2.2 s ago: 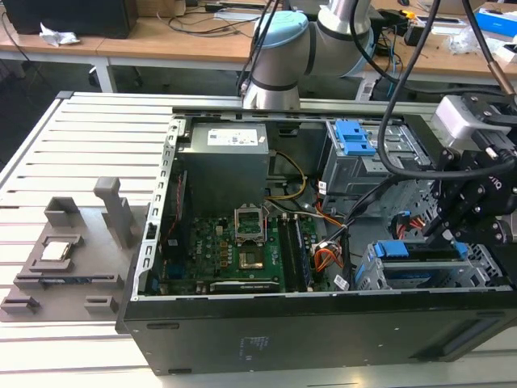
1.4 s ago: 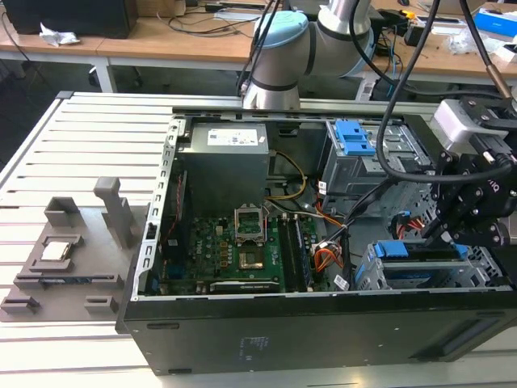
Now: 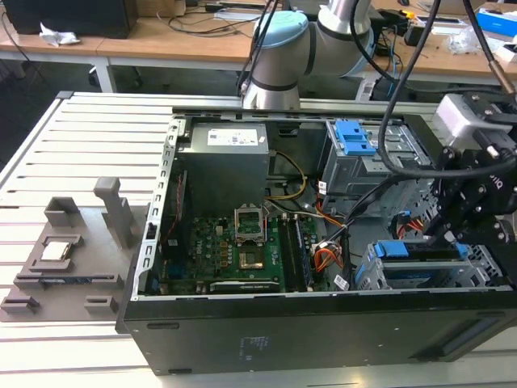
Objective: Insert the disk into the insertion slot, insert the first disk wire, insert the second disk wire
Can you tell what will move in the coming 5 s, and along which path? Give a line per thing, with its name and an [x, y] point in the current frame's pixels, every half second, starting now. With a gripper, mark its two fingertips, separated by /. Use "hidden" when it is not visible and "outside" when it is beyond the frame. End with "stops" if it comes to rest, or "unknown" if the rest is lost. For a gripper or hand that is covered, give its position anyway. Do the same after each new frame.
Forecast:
gripper: [434, 232]/[439, 241] [445, 219]/[450, 227] [460, 205]/[460, 205] [463, 200]/[463, 201] [463, 200]/[463, 201] [463, 200]/[464, 201] [462, 198]/[465, 203] [454, 195]/[464, 209] [431, 204]/[438, 218] [420, 207]/[427, 220] [415, 203]/[422, 215]

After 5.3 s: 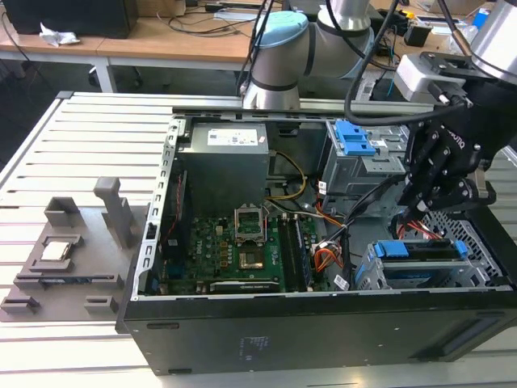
blue disk data cable: [400, 220] [400, 220] [400, 221] [399, 223] [401, 226] [403, 229] [405, 231] stops
gripper: [411, 201]/[418, 213] [404, 203]/[410, 216] [401, 207]/[408, 220] [403, 212]/[410, 224] [404, 214]/[411, 226] [406, 218]/[413, 230] [410, 226]/[418, 239] [411, 230]/[420, 243] [415, 235]/[417, 238] [416, 237]/[417, 238] [418, 242]/[419, 244]

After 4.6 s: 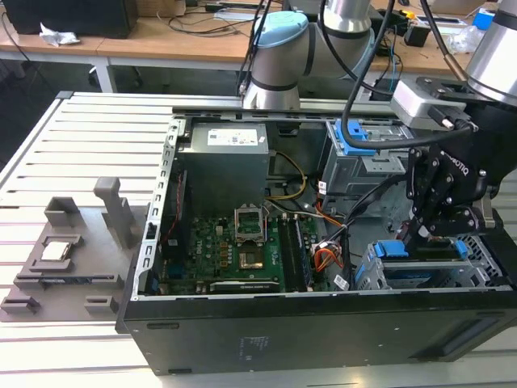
blue disk data cable: [406, 233] [407, 233] [409, 232] [410, 230] [413, 230] [415, 229] [418, 229] stops
gripper: [416, 238]/[417, 240] [417, 241]/[418, 243] [417, 233]/[418, 234] [420, 229]/[421, 231] [427, 231]/[428, 233] [427, 234]/[428, 235] [429, 234]/[430, 236] stops

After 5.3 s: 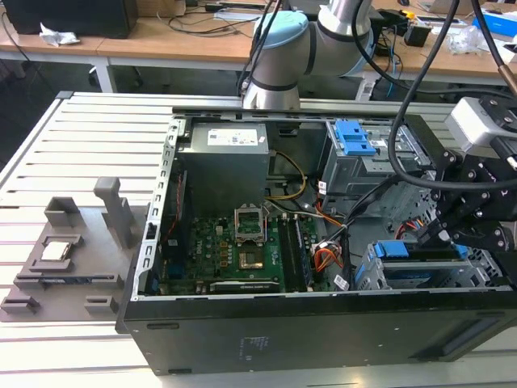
gripper: [432, 235]/[433, 237] [432, 235]/[433, 237] [434, 228]/[437, 236] [435, 225]/[439, 233] [431, 224]/[435, 231] [429, 225]/[433, 232] [427, 225]/[431, 233] [425, 222]/[433, 236] [418, 220]/[431, 241] [411, 220]/[424, 241] [411, 224]/[425, 244]

